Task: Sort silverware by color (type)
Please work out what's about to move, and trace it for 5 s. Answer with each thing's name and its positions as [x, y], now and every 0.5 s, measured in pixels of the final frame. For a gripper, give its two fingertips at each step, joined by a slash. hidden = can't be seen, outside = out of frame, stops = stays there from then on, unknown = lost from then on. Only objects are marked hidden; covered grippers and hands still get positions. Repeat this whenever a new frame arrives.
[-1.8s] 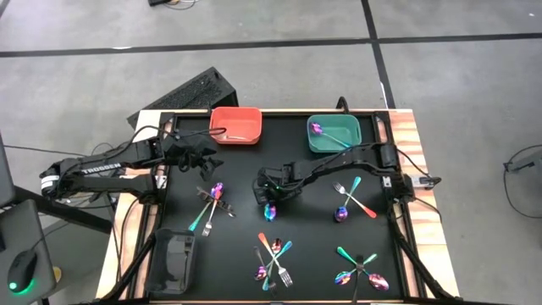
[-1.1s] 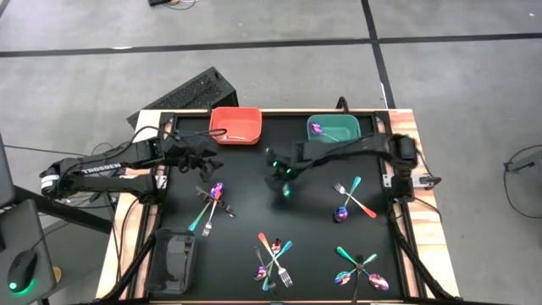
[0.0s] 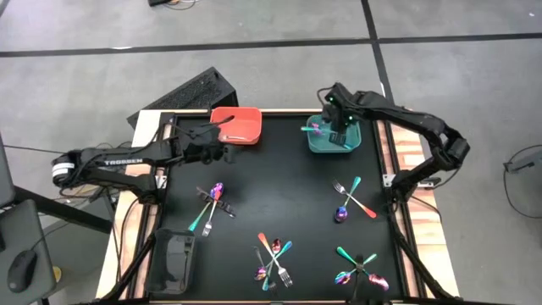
robot's left gripper: [236, 145]/[244, 148] [243, 146]/[251, 150] [227, 169]/[236, 173] [221, 184]/[230, 192] [228, 194]/[229, 207] [231, 196]/[227, 210] [224, 197]/[221, 207] [222, 202]/[220, 206] [219, 201]/[217, 205] [228, 192]/[228, 192] [219, 196]/[219, 196]
robot's right gripper: [331, 127]/[333, 121] [324, 129]/[328, 124] [295, 147]/[299, 143] [288, 176]/[293, 173] [297, 205]/[302, 201] [296, 201]/[301, 198] [298, 201]/[302, 198] [299, 198]/[302, 195] [298, 198]/[302, 195] [298, 196]/[301, 193] [296, 193]/[299, 190]

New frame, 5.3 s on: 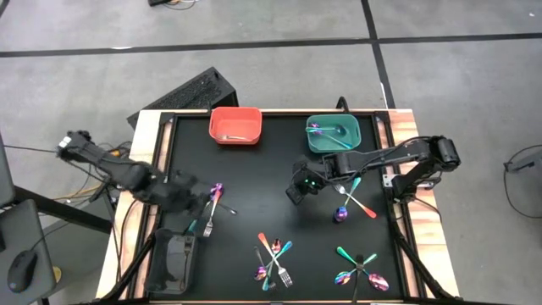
dark grey utensil: [189, 218] [174, 256] [172, 266] stops
robot's left gripper: [203, 207]/[203, 207] [189, 236]/[189, 236] [187, 245]/[187, 245] [184, 243]/[189, 246] [198, 216]/[203, 219] [212, 201]/[216, 206] [224, 195]/[228, 200] [235, 194]/[239, 200] [240, 183]/[244, 189] [241, 163]/[246, 169] [236, 150]/[242, 155]
robot's right gripper: [292, 189]/[295, 186] [291, 187]/[295, 184] [292, 189]/[295, 186] [291, 189]/[295, 186] [293, 195]/[296, 192] [329, 202]/[332, 199] [340, 208]/[347, 202] [345, 225]/[355, 218] [343, 251]/[353, 244] [316, 214]/[324, 205] [337, 202]/[343, 192]

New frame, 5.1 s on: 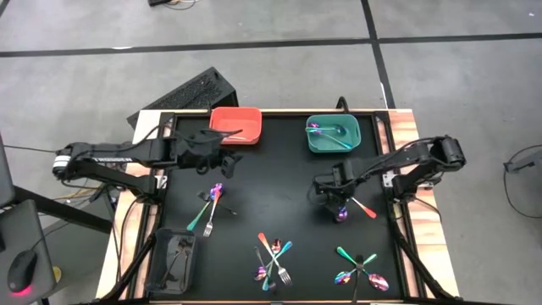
fork with red handle: [355, 200] [355, 200] [355, 200] [355, 199] [333, 192] [282, 152] [241, 121] [228, 118] [229, 123] [237, 129] [237, 129]
iridescent spoon with teal handle: [347, 200] [347, 200] [347, 200] [347, 200] [335, 197] [331, 197] stops
robot's left gripper: [236, 152]/[242, 156] [238, 157]/[244, 162] [238, 154]/[244, 159] [237, 153]/[243, 158] [239, 165]/[244, 169] [226, 153]/[231, 158] [220, 141]/[226, 142] [215, 137]/[221, 137] [210, 133]/[217, 133] [213, 130]/[221, 131] [225, 141]/[232, 143]
robot's right gripper: [340, 201]/[346, 192] [343, 197]/[347, 189] [351, 199]/[356, 193] [351, 201]/[355, 195] [336, 193]/[336, 193] [273, 147]/[273, 147] [235, 110]/[236, 110] [244, 124]/[246, 116] [248, 121]/[252, 113] [257, 111]/[260, 103] [279, 109]/[283, 103]

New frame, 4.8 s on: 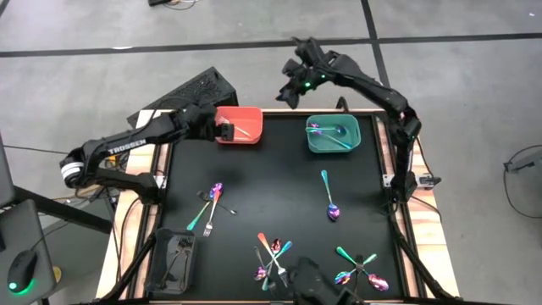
iridescent spoon with teal handle: [272, 263] [272, 263] [272, 263] [272, 263] [272, 263] [272, 263] [272, 263] [272, 263] [273, 261] [276, 250] [298, 204]
robot's left gripper: [227, 131]/[234, 132] [217, 156]/[225, 159] [225, 172]/[231, 177] [242, 190]/[244, 198] [238, 211]/[238, 221] [230, 215]/[229, 226] [228, 211]/[228, 222] [229, 210]/[229, 221] [231, 204]/[231, 214] [230, 202]/[231, 212] [236, 186]/[238, 196]
robot's right gripper: [276, 100]/[279, 93] [272, 131]/[276, 125] [270, 170]/[274, 162] [286, 185]/[294, 179] [284, 225]/[292, 219] [272, 250]/[279, 246] [284, 262]/[289, 257] [283, 254]/[287, 249] [275, 247]/[281, 240] [275, 245]/[275, 245] [310, 172]/[310, 172]

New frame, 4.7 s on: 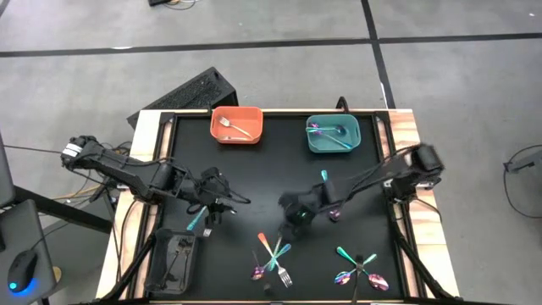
iridescent spoon with teal handle: [330, 197] [330, 197] [330, 197] [330, 197] [330, 197] [330, 196] [330, 195] [328, 183] [326, 136] [334, 128] [335, 130]
iridescent spoon with teal handle: [278, 245] [312, 177] [332, 135] stops
robot's left gripper: [232, 198]/[233, 208] [239, 176]/[242, 185] [239, 158]/[243, 165] [238, 154]/[243, 160] [236, 157]/[241, 164] [235, 160]/[240, 167] [236, 163]/[241, 170] [236, 162]/[240, 169] [234, 157]/[240, 163] [233, 156]/[239, 161] [226, 166]/[233, 170]
robot's right gripper: [283, 227]/[283, 227] [334, 140]/[335, 140] [357, 117]/[357, 116] [337, 125]/[344, 118] [331, 161]/[339, 156] [329, 190]/[337, 187] [326, 200]/[333, 197] [327, 187]/[327, 186] [330, 133]/[330, 132] [336, 122]/[338, 116] [329, 138]/[334, 132]

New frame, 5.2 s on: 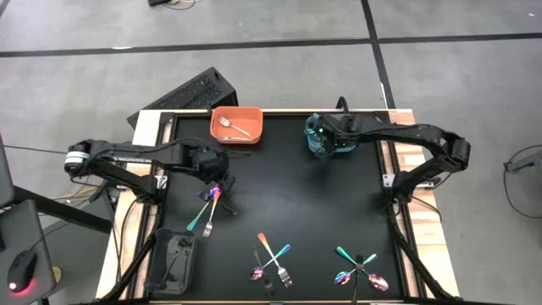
fork with red handle: [213, 213] [213, 213] [213, 213] [213, 213] [216, 211] [225, 185] [231, 164] [234, 148] [237, 132] [239, 126] [238, 125]
robot's left gripper: [220, 174]/[227, 178] [218, 199]/[224, 205] [199, 210]/[205, 215] [212, 211]/[217, 215] [211, 214]/[215, 217] [223, 199]/[223, 199] [233, 135]/[233, 135] [231, 119]/[232, 119] [238, 115]/[240, 122] [238, 135]/[242, 141] [235, 171]/[237, 177]
robot's right gripper: [324, 144]/[329, 138] [321, 163]/[326, 157] [319, 172]/[324, 166] [319, 173]/[325, 167] [320, 168]/[325, 162] [319, 157]/[324, 151] [312, 138]/[317, 133] [313, 129]/[317, 124] [313, 134]/[318, 129] [313, 167]/[317, 161] [304, 203]/[308, 198]

